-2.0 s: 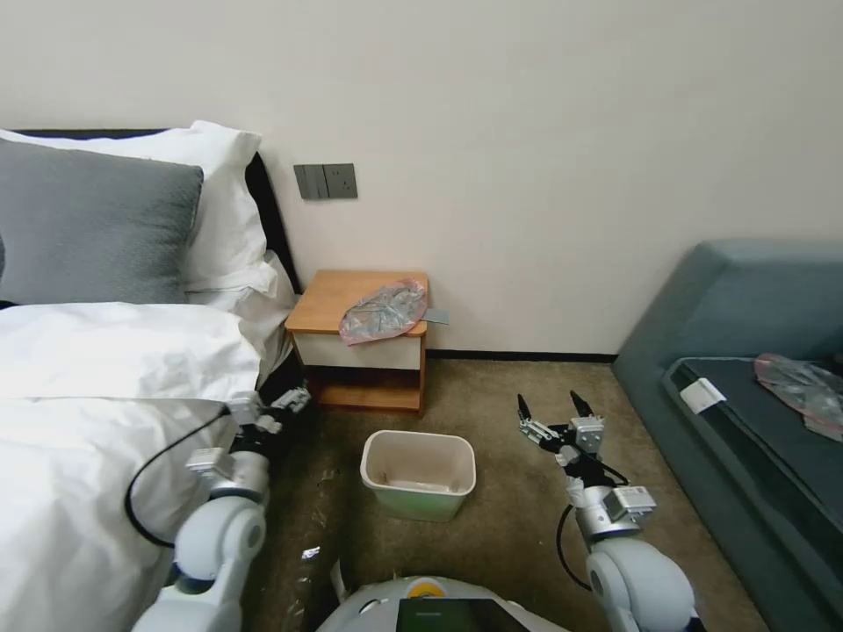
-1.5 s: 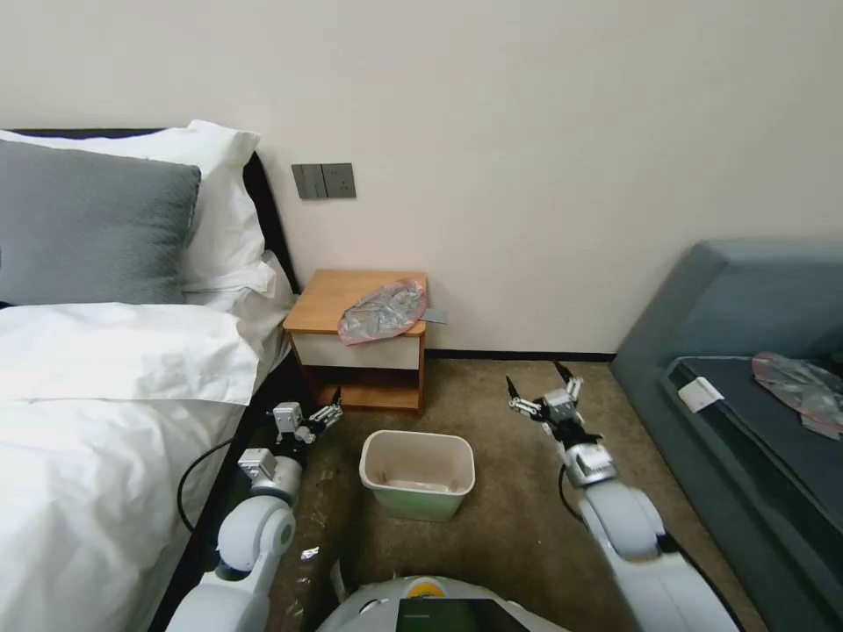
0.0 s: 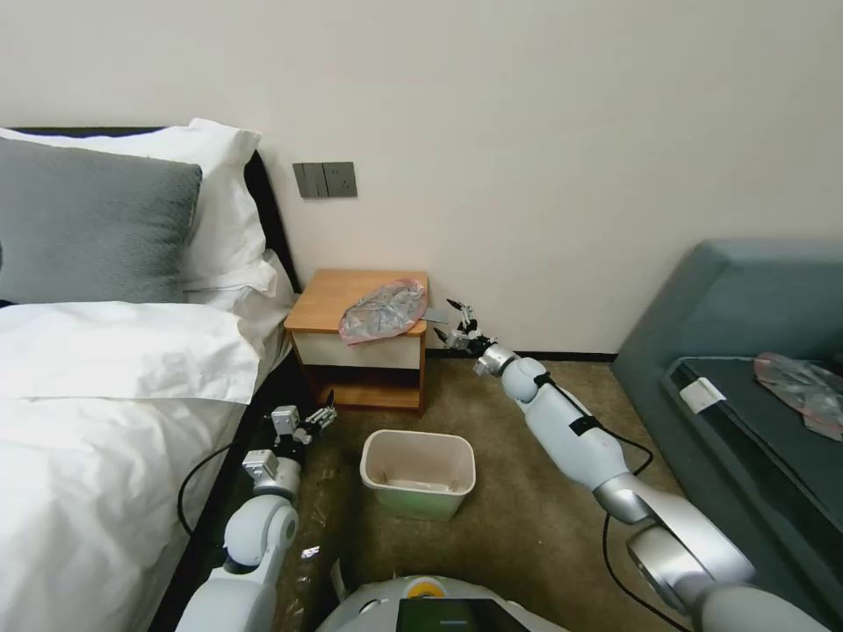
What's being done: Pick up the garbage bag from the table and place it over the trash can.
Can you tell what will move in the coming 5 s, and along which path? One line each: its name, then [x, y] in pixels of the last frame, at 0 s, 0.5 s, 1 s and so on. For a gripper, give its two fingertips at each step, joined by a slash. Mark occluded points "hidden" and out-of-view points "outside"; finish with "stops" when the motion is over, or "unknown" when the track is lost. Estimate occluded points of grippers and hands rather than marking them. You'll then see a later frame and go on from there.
gray garbage bag with pink edge: [386, 311] [386, 311] [386, 312] [385, 323] [381, 357] [381, 409] [381, 461] stops
robot's left gripper: [292, 394]/[332, 390] [293, 394]/[334, 389] [293, 393]/[333, 388] [268, 387]/[310, 379] [262, 381]/[303, 370] [269, 383]/[309, 373] [274, 381]/[314, 372] [293, 386]/[332, 380] [296, 387]/[336, 382] [309, 391]/[348, 387] [331, 388]/[372, 387]
robot's right gripper: [448, 300]/[435, 329] [438, 307]/[433, 321] [436, 312]/[436, 312] [438, 314]/[438, 314] [436, 349]/[436, 349] [430, 422]/[430, 422] [435, 443]/[434, 443] [469, 431]/[460, 453] [456, 426]/[437, 467] [482, 401]/[467, 438] [511, 365]/[487, 398]

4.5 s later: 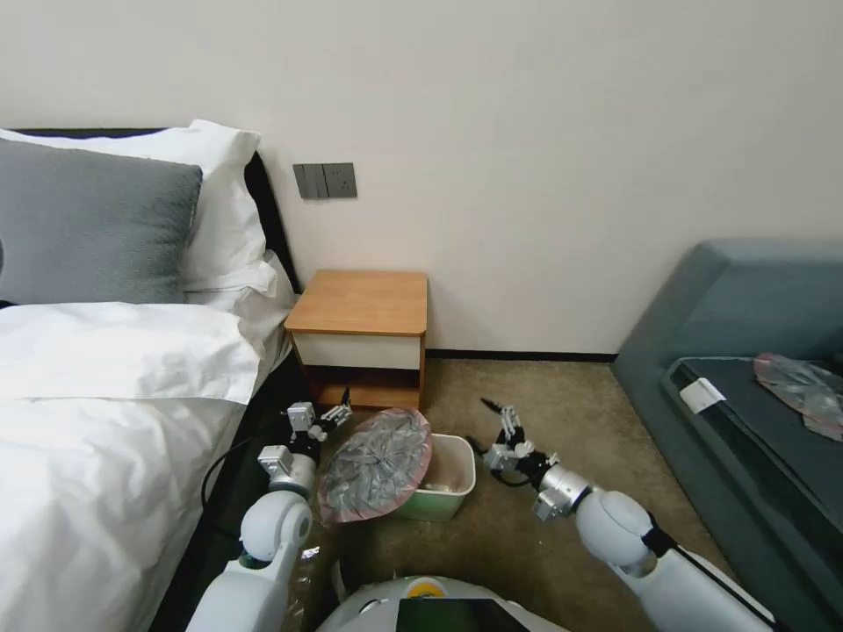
gray garbage bag with pink edge: [377, 466] [377, 466] [378, 465] [378, 465] [379, 465] [386, 461] [388, 464] [384, 450] [380, 422] [380, 413] [380, 411]
green and white trash can: [418, 473] [418, 473] [418, 473] [418, 473] [418, 473] [418, 473] [416, 475] [414, 459] [411, 426] [414, 417] [416, 416]
robot's left gripper: [309, 391]/[348, 387] [331, 388]/[372, 387] [344, 431]/[384, 430] [343, 449]/[379, 443] [343, 449]/[380, 446] [355, 451]/[380, 449] [370, 453]/[376, 453] [365, 446]/[368, 446] [361, 403]/[364, 402] stops
robot's right gripper: [482, 401]/[467, 438] [511, 365]/[487, 398] [509, 368]/[481, 400] [509, 372]/[480, 404] [510, 374]/[480, 405] [511, 373]/[481, 404] [511, 371]/[481, 402] [505, 366]/[468, 398] [449, 374]/[409, 401] [423, 390]/[385, 409] [417, 395]/[393, 404]

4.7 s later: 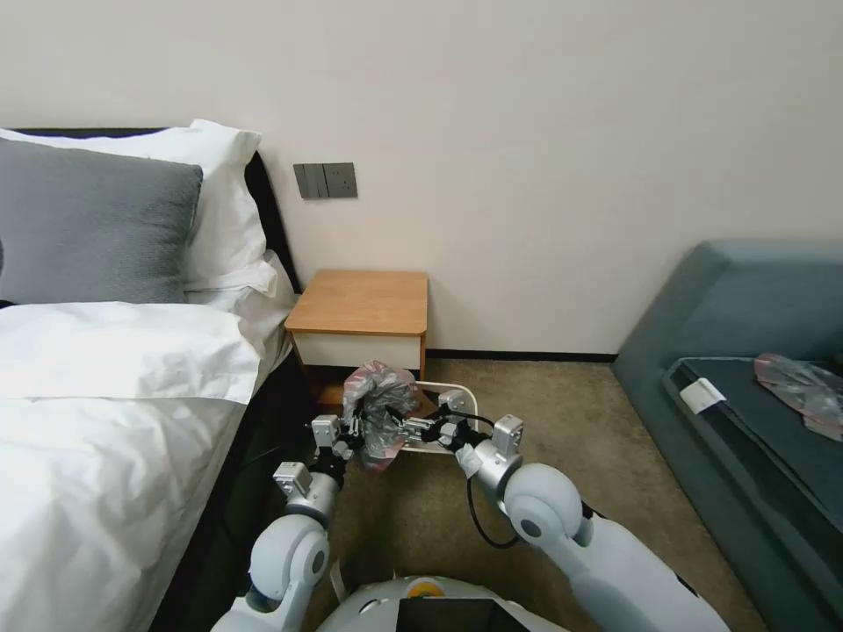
gray garbage bag with pink edge: [381, 412] [379, 410] [378, 408] [389, 415] [404, 409] [407, 408] [401, 402] [405, 403] [409, 404] [412, 406] [414, 396]
green and white trash can: [416, 417] [416, 415] [415, 413] [416, 420] [414, 420] [411, 412] [400, 402] [404, 404] [411, 408] [420, 413] [423, 419]
robot's left gripper: [360, 398]/[362, 398] [359, 395]/[361, 395] [358, 395]/[361, 395] [359, 400]/[361, 399] [358, 395]/[361, 395] [355, 383]/[358, 383] [343, 377]/[346, 377] [347, 377]/[350, 378] [362, 375]/[365, 376] [368, 376]/[371, 376] [371, 379]/[374, 380]
robot's right gripper: [422, 393]/[387, 407] [414, 397]/[398, 403] [408, 397]/[408, 397] [429, 372]/[429, 372] [467, 360]/[466, 360] [486, 372]/[477, 380] [512, 338]/[485, 368] [499, 330]/[465, 371] [482, 332]/[453, 374] [460, 324]/[432, 366] [465, 305]/[435, 342]

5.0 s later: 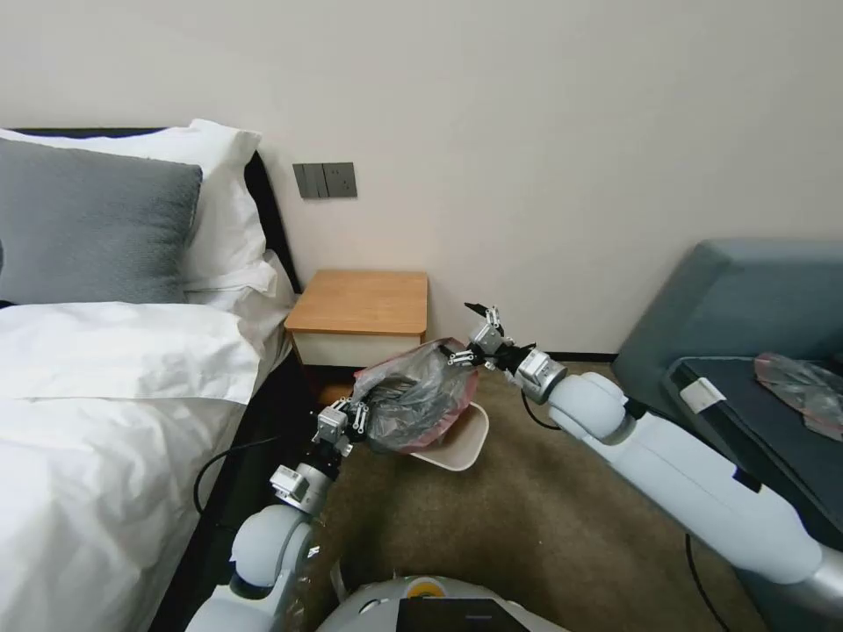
gray garbage bag with pink edge: [414, 396] [414, 396] [396, 386] [383, 382] [378, 376] [381, 372] [382, 369] stops
green and white trash can: [423, 419] [429, 421] [402, 402] [387, 391] [383, 383] [386, 383] [386, 382] [388, 381] [386, 379] [382, 376] [378, 373]
robot's left gripper: [371, 379]/[374, 380] [378, 375]/[381, 377] [341, 366]/[343, 366] [332, 371]/[334, 371] [329, 369]/[331, 369] [330, 366]/[333, 366] [331, 364]/[334, 364] [333, 365]/[335, 365] [331, 363]/[333, 363] [322, 361]/[324, 361] [317, 363]/[319, 362]
robot's right gripper: [465, 305]/[435, 342] [477, 314]/[449, 347] [496, 323]/[466, 358] [491, 319]/[454, 356] [448, 362]/[411, 364] [421, 380]/[381, 379] [420, 378]/[381, 379] [409, 374]/[379, 375] [394, 373]/[390, 374] [413, 377]/[412, 377] [425, 386]/[425, 386]

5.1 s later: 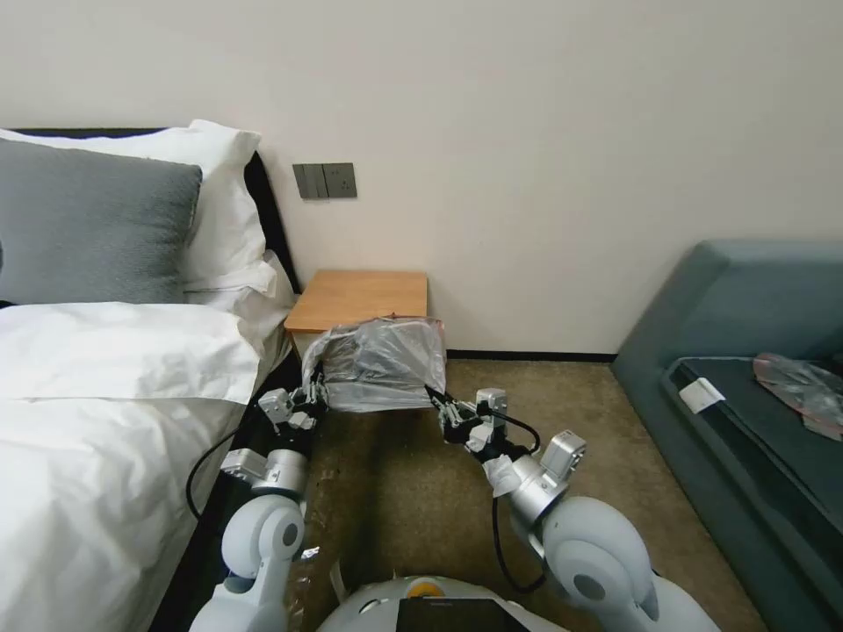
green and white trash can: [377, 373] [379, 369] [379, 369] [377, 371] [382, 373] [382, 362] stops
robot's right gripper: [428, 386]/[428, 386] [442, 382]/[442, 382] [446, 381]/[446, 381] [447, 390]/[437, 393] [476, 364]/[441, 374] [471, 336]/[450, 322] [466, 338]/[446, 325] [460, 334]/[444, 321] [452, 329]/[443, 322] [449, 324]/[449, 324] [454, 327]/[453, 327]

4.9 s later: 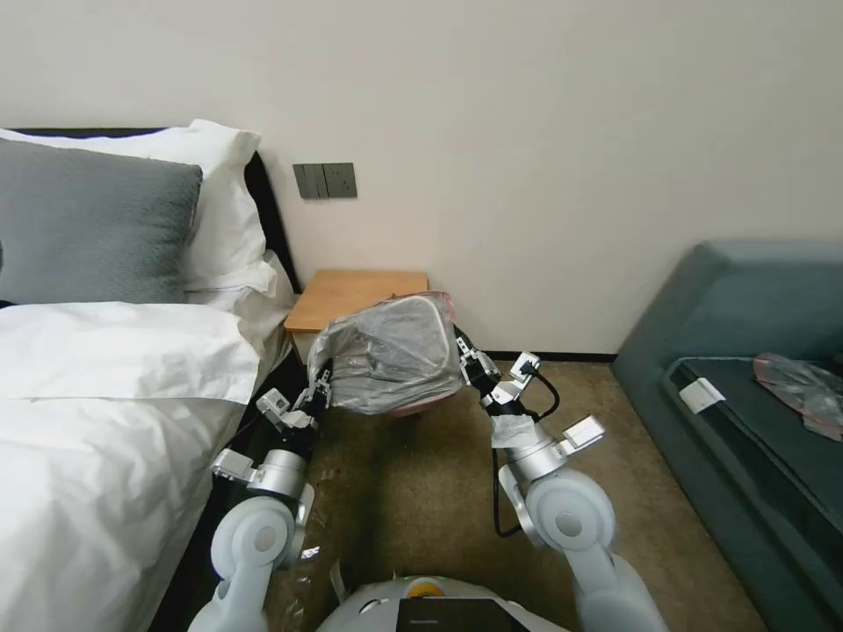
gray garbage bag with pink edge: [389, 355] [390, 357] [395, 358] [395, 367] [395, 376] [395, 386] [394, 399] [394, 404] [394, 404] [396, 408] [403, 430]
green and white trash can: [385, 358] [389, 357] [395, 359] [395, 368] [395, 376] [395, 386] [394, 400] [394, 405] [394, 405] [396, 411] [403, 432]
robot's left gripper: [328, 361]/[330, 360] [331, 359]/[332, 358] [337, 358]/[338, 357] [338, 358]/[339, 357] [337, 363]/[338, 361] [340, 374]/[342, 373] [343, 378]/[345, 378] [344, 382]/[346, 382] [345, 379]/[348, 379] [344, 384]/[346, 384] [351, 411]/[353, 411]
robot's right gripper: [452, 325]/[452, 325] [460, 334]/[459, 334] [468, 342]/[468, 342] [474, 349]/[473, 349] [533, 347]/[507, 352] [508, 317]/[471, 339] [423, 388]/[421, 391] [390, 405]/[390, 405] [381, 404]/[380, 404] [380, 404]/[380, 404] [415, 365]/[411, 369]

